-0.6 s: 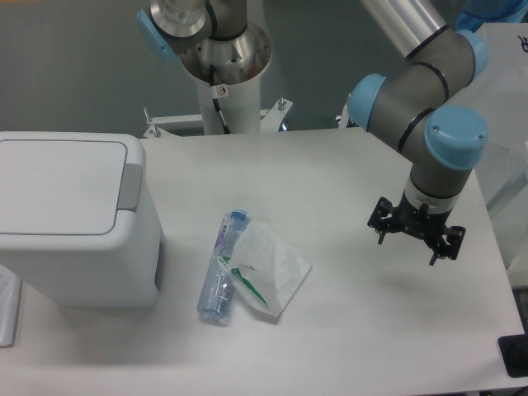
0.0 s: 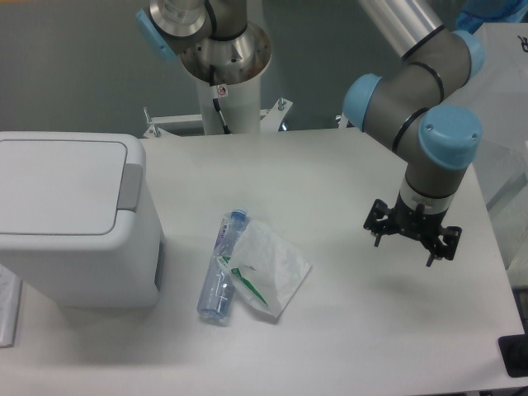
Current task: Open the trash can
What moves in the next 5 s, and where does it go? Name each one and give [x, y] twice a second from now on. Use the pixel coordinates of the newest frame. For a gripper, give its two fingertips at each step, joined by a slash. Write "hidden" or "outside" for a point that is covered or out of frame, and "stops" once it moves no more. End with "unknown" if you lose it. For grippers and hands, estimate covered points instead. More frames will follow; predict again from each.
gripper: [429, 259]/[381, 242] [407, 273]/[356, 264] [363, 268]/[307, 259] [263, 232]/[206, 215] [211, 217]/[152, 196] [188, 213]/[129, 191] [182, 212]/[124, 189] [182, 214]/[125, 191] [182, 214]/[126, 192] [184, 216]/[127, 194] [182, 211]/[124, 189]

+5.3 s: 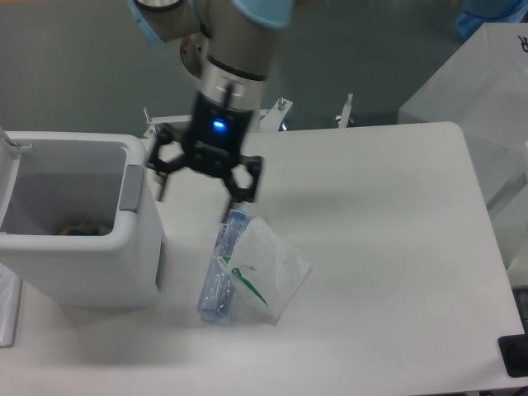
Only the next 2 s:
gripper: [218, 218]/[158, 198] [348, 251]/[292, 244] [418, 258]/[364, 250] [434, 262]/[382, 246] [431, 262]/[381, 244]

